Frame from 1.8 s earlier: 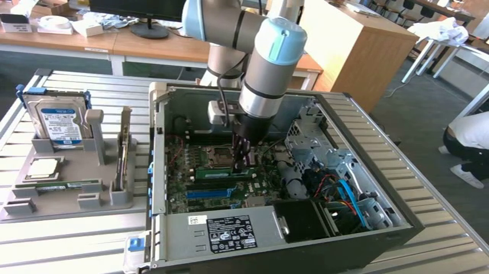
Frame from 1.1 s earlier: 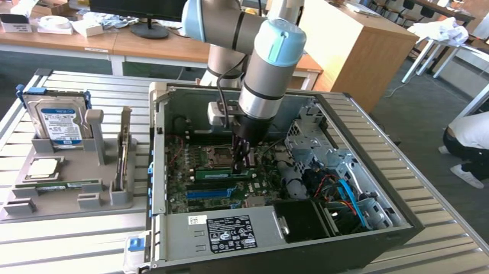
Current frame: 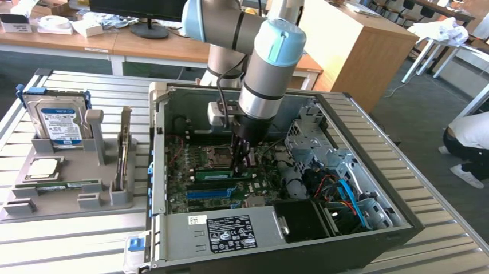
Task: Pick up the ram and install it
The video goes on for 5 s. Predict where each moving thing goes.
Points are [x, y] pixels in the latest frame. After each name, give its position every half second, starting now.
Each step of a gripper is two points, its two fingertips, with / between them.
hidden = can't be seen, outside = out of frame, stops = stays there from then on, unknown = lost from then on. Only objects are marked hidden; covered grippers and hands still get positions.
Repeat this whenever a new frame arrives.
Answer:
black robot gripper: [237, 176]/[236, 170] [237, 176]/[236, 170] [237, 174]/[237, 168] [238, 171]/[238, 165] [241, 166]/[240, 159] [243, 159]/[241, 152] [244, 154]/[243, 147] [246, 149]/[244, 142] [247, 144]/[245, 138] [247, 141]/[246, 134] [248, 138]/[246, 132]

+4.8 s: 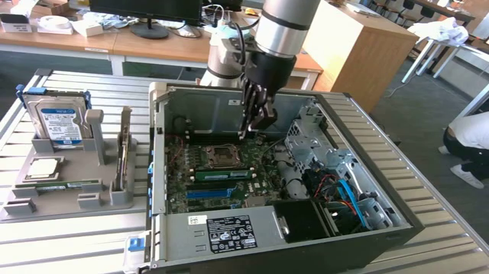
black robot gripper: [248, 139]/[246, 132] [249, 137]/[247, 130] [250, 135]/[248, 128] [251, 133]/[249, 126] [251, 131]/[250, 124] stops

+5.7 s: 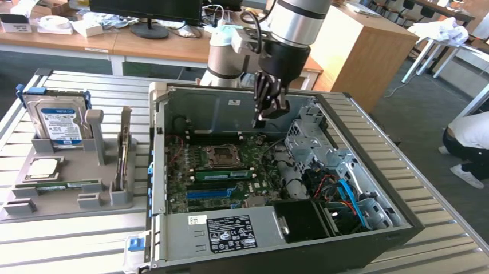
black robot gripper: [258, 128]/[258, 126] [261, 128]/[261, 126] [263, 129]/[263, 127] [263, 130]/[263, 127] [264, 130]/[264, 128] [264, 131]/[264, 128] [264, 132]/[264, 130] [263, 134]/[263, 131] stops

